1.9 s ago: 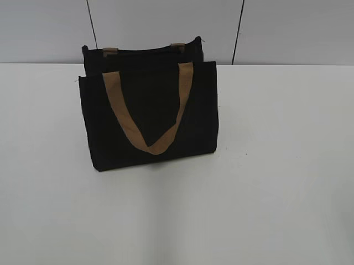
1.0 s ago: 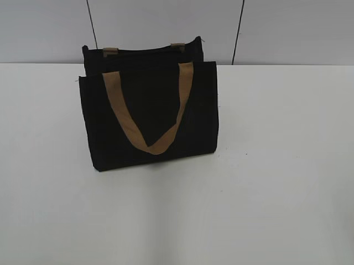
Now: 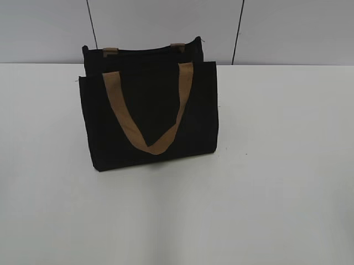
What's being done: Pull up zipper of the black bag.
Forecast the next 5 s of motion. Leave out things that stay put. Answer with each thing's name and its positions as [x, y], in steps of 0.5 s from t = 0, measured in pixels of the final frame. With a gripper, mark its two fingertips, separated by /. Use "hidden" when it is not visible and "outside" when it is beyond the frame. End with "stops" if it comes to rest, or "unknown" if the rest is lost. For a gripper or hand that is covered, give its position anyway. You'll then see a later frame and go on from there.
robot's left gripper: outside outside [9, 78]/[39, 85] [69, 108]/[87, 117] [95, 115]/[109, 124] [105, 114]/[112, 118] [104, 104]/[104, 104] [72, 65]/[73, 66] [61, 48]/[62, 48] [66, 43]/[66, 44] [65, 33]/[66, 33]

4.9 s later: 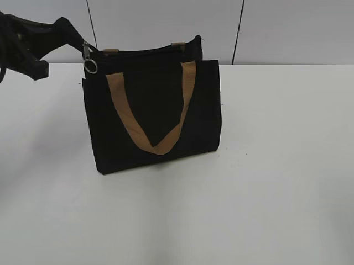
robot's left gripper: [65, 34]/[66, 34] [65, 30]/[66, 31] [65, 30]/[66, 31] [65, 30]/[66, 31] [65, 30]/[66, 31] [65, 28]/[65, 29] [65, 27]/[66, 28] [65, 27]/[66, 28] [63, 25]/[64, 26] stops
robot's right gripper: outside outside [302, 89]/[321, 73] [159, 66]/[175, 49] [96, 69]/[113, 54] [83, 70]/[102, 57] [81, 70]/[98, 61] [81, 68]/[93, 62] [84, 67]/[90, 64] [87, 66]/[87, 66] [105, 56]/[105, 56]

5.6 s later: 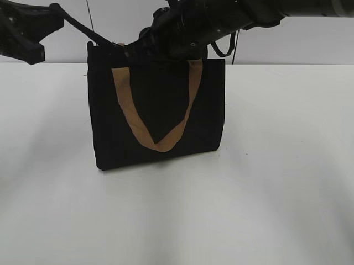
robot's left gripper: [60, 15]/[60, 16] [53, 12]/[54, 13] [51, 14]/[52, 14] [51, 14]/[52, 14] [50, 14]/[51, 14] [31, 23]/[44, 30] outside/[24, 81] outside/[8, 94] outside outside outside
robot's right gripper: [135, 60]/[135, 60] [141, 63]/[141, 63] [159, 52]/[159, 52] [191, 42]/[191, 42] [210, 42]/[210, 42] [203, 37]/[220, 33] [218, 46]/[237, 35] [289, 61]/[315, 57] outside outside outside

